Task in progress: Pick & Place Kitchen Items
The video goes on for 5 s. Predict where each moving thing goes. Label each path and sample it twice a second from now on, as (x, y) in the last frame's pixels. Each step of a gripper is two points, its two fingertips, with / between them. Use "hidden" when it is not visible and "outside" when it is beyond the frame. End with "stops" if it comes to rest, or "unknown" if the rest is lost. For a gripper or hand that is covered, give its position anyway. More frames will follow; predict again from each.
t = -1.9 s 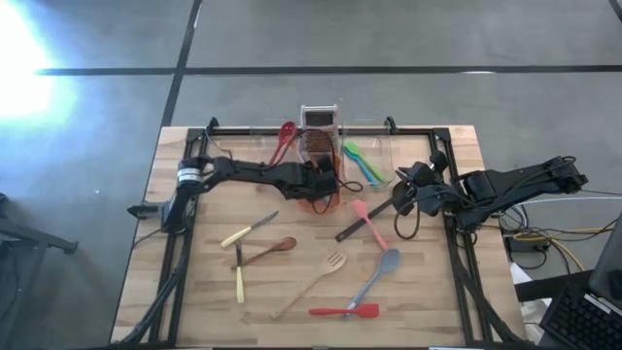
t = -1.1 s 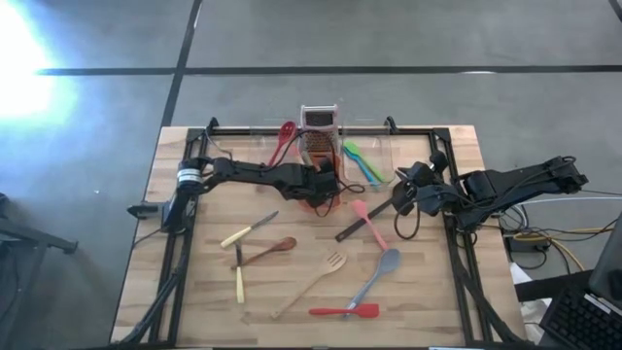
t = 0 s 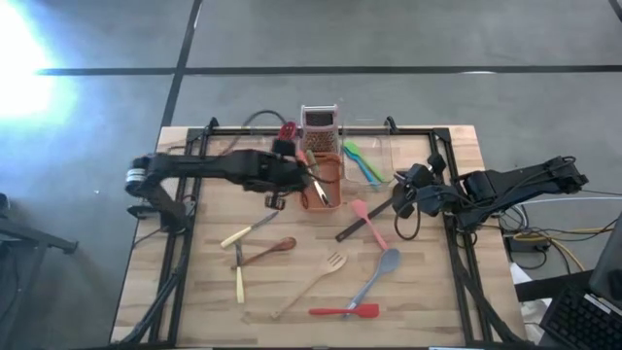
robot's left gripper: (288, 169)/(288, 174) (255, 198)/(256, 203) (223, 218)/(225, 224) (221, 214)/(226, 226) (243, 216)/(246, 229) (248, 214)/(251, 227) (255, 213)/(257, 226) (255, 213)/(258, 226) (250, 215)/(253, 228) stops
robot's right gripper: (395, 176)/(396, 174) (395, 176)/(396, 174) (395, 176)/(396, 174) (386, 188)/(388, 187) (360, 224)/(361, 222) (379, 231)/(381, 226) (371, 268)/(372, 257) (353, 285)/(351, 273) (326, 286)/(320, 274) (317, 285)/(310, 275) (313, 280)/(308, 269)

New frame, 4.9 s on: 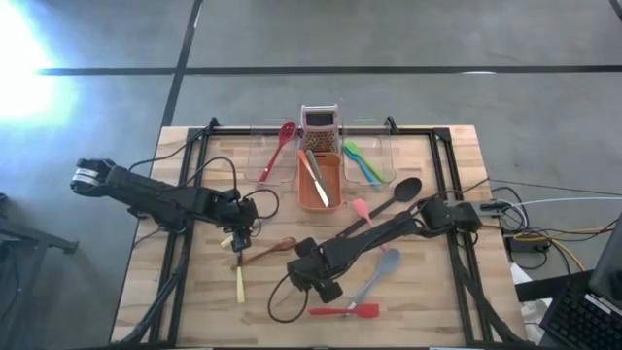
wooden slotted fork: (312, 283) (310, 280) (308, 276) (307, 274) (307, 274) (307, 274) (307, 274) (307, 274) (307, 274) (304, 271) (301, 271)
robot's left gripper: (249, 218)/(252, 231) (269, 232)/(272, 244) (287, 247)/(291, 259) (309, 250)/(313, 260) (312, 249)/(315, 259) (309, 248)/(314, 257) (307, 259)/(312, 268) (308, 259)/(315, 272) (308, 261)/(315, 272) (303, 255)/(308, 264) (299, 259)/(304, 268)
robot's right gripper: (313, 280)/(308, 269) (332, 265)/(331, 253) (372, 223)/(377, 214) (389, 216)/(395, 209) stops

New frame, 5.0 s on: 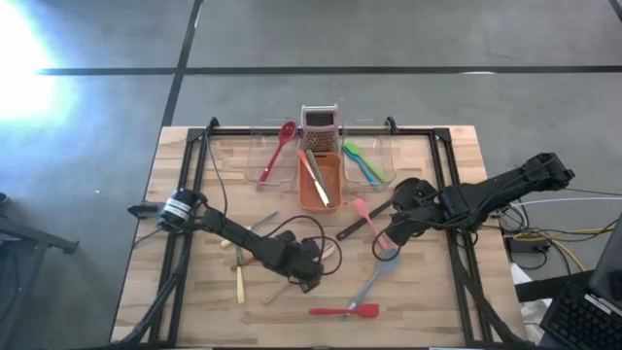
wooden slotted fork: (301, 271) (297, 268) (296, 272) (295, 269) (286, 217) (278, 167) (272, 129) (274, 135) (277, 139) stops
robot's left gripper: (299, 259)/(304, 268) (302, 262)/(304, 266) (304, 264)/(306, 268) (307, 261)/(309, 265) (300, 213)/(303, 217) (284, 143)/(288, 146) (271, 116)/(275, 118) (276, 128)/(280, 130) (277, 135)/(281, 137) (276, 132)/(283, 138) (274, 121)/(282, 127)
robot's right gripper: (391, 215)/(397, 206) (391, 215)/(397, 206) (391, 215)/(397, 206) (391, 216)/(397, 207) (409, 209)/(417, 201) (409, 203)/(417, 196) stops

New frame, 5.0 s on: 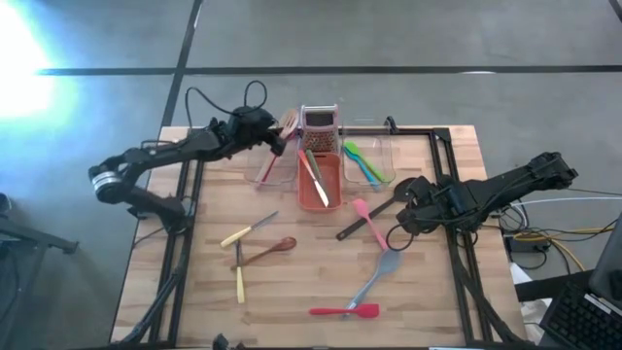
pink spatula: (370, 223) (370, 223) (370, 223) (370, 223) (370, 223) (370, 223) (370, 223) (370, 217) (369, 186) (369, 156) (366, 143)
robot's left gripper: (274, 121)/(282, 127) (279, 133)/(283, 142) (280, 187)/(280, 197) (280, 207)/(282, 218) stops
robot's right gripper: (409, 203)/(417, 195) (408, 203)/(417, 195) (392, 207)/(399, 200) (375, 219)/(382, 211) (372, 229)/(380, 222) (368, 230)/(375, 223) (369, 233)/(376, 227) (373, 229)/(374, 228) (374, 220)/(375, 219) (372, 163)/(373, 162) (364, 151)/(364, 151)

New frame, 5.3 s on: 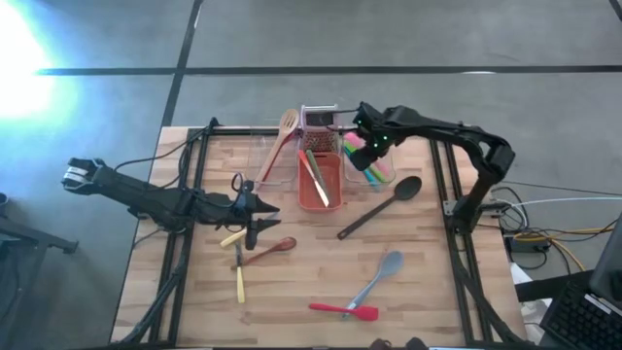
robot's left gripper: (279, 209)/(281, 219) (279, 209)/(281, 219) (279, 209)/(281, 219) (279, 209)/(281, 219) (279, 209)/(281, 219) (277, 211)/(278, 221) (256, 210)/(258, 219) (235, 216)/(240, 224) (224, 230)/(229, 238) (227, 234)/(231, 243) (227, 239)/(230, 248)
robot's right gripper: (367, 160)/(368, 159) (369, 160)/(369, 160) (369, 162)/(370, 161) (366, 160)/(371, 157) (374, 144)/(378, 142) (370, 186)/(370, 186) (361, 205)/(361, 205) stops

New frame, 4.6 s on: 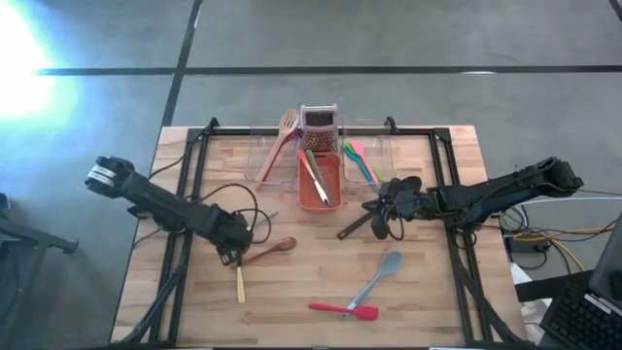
yellow-handled knife: (249, 229) (250, 229) (252, 229) (249, 227) (258, 213) (286, 194) (305, 180) (311, 175) (313, 175) (314, 178) (315, 181)
robot's left gripper: (224, 235)/(228, 244) (226, 239)/(230, 248) (228, 241)/(230, 245) (225, 237)/(226, 241) (231, 223)/(233, 227) (252, 180)/(251, 185) (279, 141)/(276, 144) (290, 142)/(286, 144) (296, 148)/(292, 150) stops
robot's right gripper: (362, 206)/(362, 206) (362, 206)/(362, 206) (361, 205)/(361, 205) (361, 205)/(361, 205) (361, 205)/(361, 205) (365, 195)/(365, 195) (382, 181)/(382, 181) (384, 180)/(384, 180) stops

